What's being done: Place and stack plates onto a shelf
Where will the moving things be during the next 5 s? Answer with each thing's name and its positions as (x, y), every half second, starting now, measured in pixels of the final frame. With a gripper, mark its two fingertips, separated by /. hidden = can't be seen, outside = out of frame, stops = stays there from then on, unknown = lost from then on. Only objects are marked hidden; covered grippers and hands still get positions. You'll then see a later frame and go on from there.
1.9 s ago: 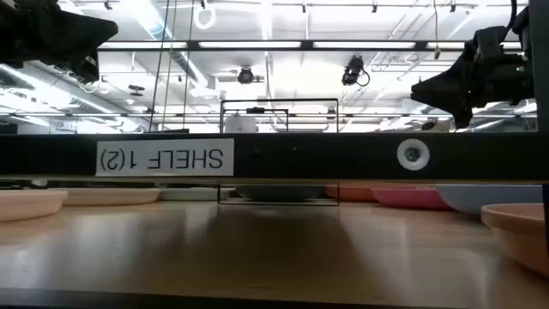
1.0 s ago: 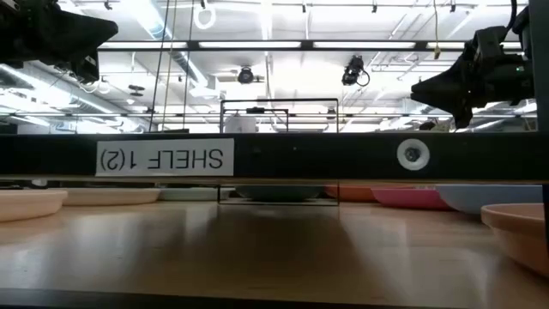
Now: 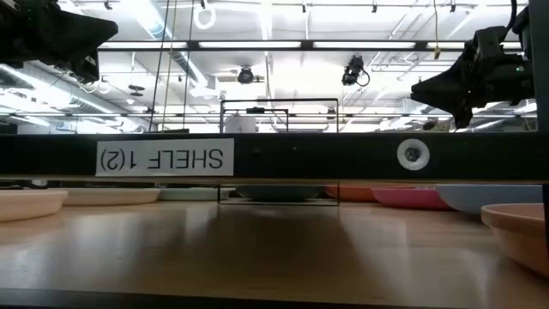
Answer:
robot's left gripper: (113, 25)/(113, 25) (113, 24)/(113, 24) (113, 24)/(113, 24) (112, 9)/(112, 9) outside outside (125, 27)/(125, 26) (126, 26)/(122, 18) (125, 18)/(121, 11) (125, 20)/(122, 13) (125, 22)/(122, 16)
robot's right gripper: (410, 90)/(410, 97) (410, 90)/(410, 97) (410, 90)/(410, 97) (414, 55)/(412, 64) (401, 94)/(402, 102) (410, 153)/(412, 156) (432, 144)/(431, 147) (466, 149)/(464, 152) outside/(541, 180) (531, 202)/(533, 200) (533, 202)/(534, 201)

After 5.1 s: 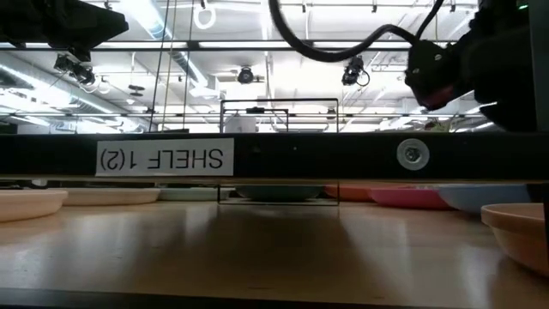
blue plate: (507, 196) (483, 137) (369, 109) hidden hidden hidden hidden hidden hidden hidden hidden
pink plate: (434, 197) (435, 197) (435, 197) (435, 197) (435, 197) (435, 197) (435, 197) (435, 197) (435, 197) (435, 197) (416, 173)
robot's left gripper: (125, 22)/(122, 16) (126, 24)/(122, 18) (126, 36)/(123, 29) (124, 69)/(120, 63) (122, 71)/(119, 64) (121, 69)/(117, 63) (120, 72)/(116, 65) (120, 71)/(116, 65) (120, 71)/(116, 65) (120, 71)/(116, 65) (111, 50)/(103, 41)
robot's right gripper: (547, 201)/(547, 201) (535, 119)/(535, 119) (394, 81)/(394, 81) (306, 147)/(306, 147) (310, 150)/(309, 149) (299, 142)/(297, 142) (355, 123)/(350, 122) (400, 121)/(396, 118) (435, 175)/(433, 171) (444, 201)/(442, 196) (448, 188)/(448, 188)

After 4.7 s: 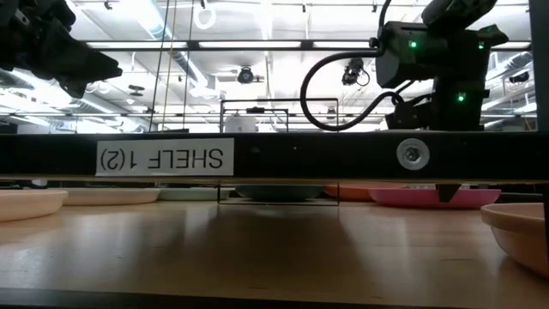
pink plate: (435, 197) (404, 157) (372, 116) (303, 116) hidden hidden hidden hidden hidden hidden hidden
robot's left gripper: (121, 69)/(116, 63) (106, 33)/(96, 23) (109, 26)/(99, 14) (109, 33)/(99, 22) (108, 42)/(99, 32) (109, 44)/(100, 33) (109, 42)/(101, 32) (109, 43)/(101, 32) (112, 45)/(104, 34) (114, 39)/(107, 28) (117, 74)/(112, 65)
robot's right gripper: (445, 200)/(443, 198) (443, 151)/(442, 151) (401, 91)/(401, 91) (294, 102)/(294, 102) (283, 122)/(282, 122) (297, 97)/(296, 97) (328, 92)/(327, 92) (364, 97)/(363, 99) (391, 98)/(391, 101) (407, 110)/(407, 112) (412, 120)/(413, 123)

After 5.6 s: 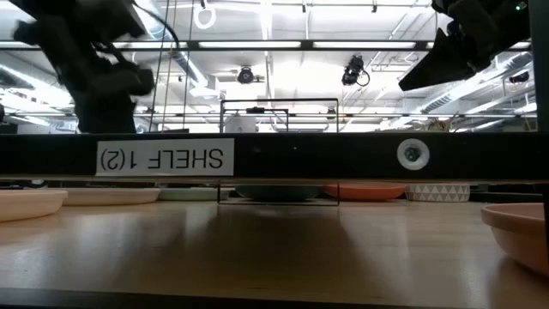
beige plate: (103, 196) (103, 196) (107, 196) (106, 196) (106, 196) (150, 128) (200, 52) (217, 39) (232, 73) (245, 100) (257, 128)
robot's left gripper: (136, 159)/(141, 156) (117, 202)/(121, 202) (133, 185)/(133, 185) (123, 184)/(127, 185) (116, 202)/(117, 204) (138, 140)/(138, 140) (197, 23)/(196, 23) outside (124, 56)/(120, 55) (150, 72)/(114, 69) (50, 97)/(20, 90)
robot's right gripper: (400, 87)/(401, 88) (400, 87)/(401, 88) (404, 91)/(403, 92) (407, 93)/(405, 94) (406, 99)/(405, 100) (409, 100)/(407, 102) (408, 99)/(407, 101) (415, 96)/(413, 98) (418, 94)/(416, 97) (418, 93)/(415, 96) (432, 96)/(429, 100)

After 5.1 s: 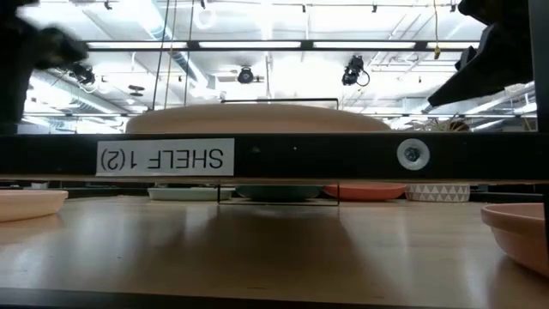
peach plate: (5, 205) (5, 205) (5, 205) (4, 205) (23, 162) (125, 54) (236, 34) (261, 76) (268, 118) stops
robot's left gripper: (22, 125)/outside (32, 148)/(19, 144) (7, 177)/(5, 177) (1, 207)/(0, 212) outside outside (127, 48)/(122, 49) (125, 70)/(119, 70) (155, 75)/(108, 73) (122, 95)/(98, 94) (158, 106)/(155, 107)
robot's right gripper: (433, 101)/(429, 104) (440, 107)/(436, 109) (444, 95)/(439, 97) stops

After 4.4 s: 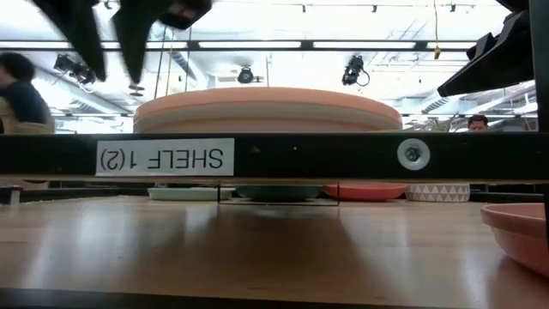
pale green plate: (190, 194) (190, 194) (190, 194) (190, 194) (190, 194) hidden (255, 27) (258, 21) (257, 24) (260, 38) (272, 76)
robot's left gripper: (136, 82)/(107, 79) (147, 94)/(141, 95) (161, 154)/(160, 156) (172, 168)/(169, 171) (173, 190)/(168, 195) (175, 168)/(175, 169) (220, 65)/(220, 65) (227, 27)/(227, 27) (177, 7)/(176, 7) (151, 45)/(146, 46) (166, 67)/(152, 69)
robot's right gripper: (444, 92)/(439, 94) (443, 91)/(438, 93) (441, 91)/(436, 94) (431, 90)/(428, 92) (424, 95)/(421, 96) (424, 93)/(421, 95) (421, 93)/(419, 95) stops

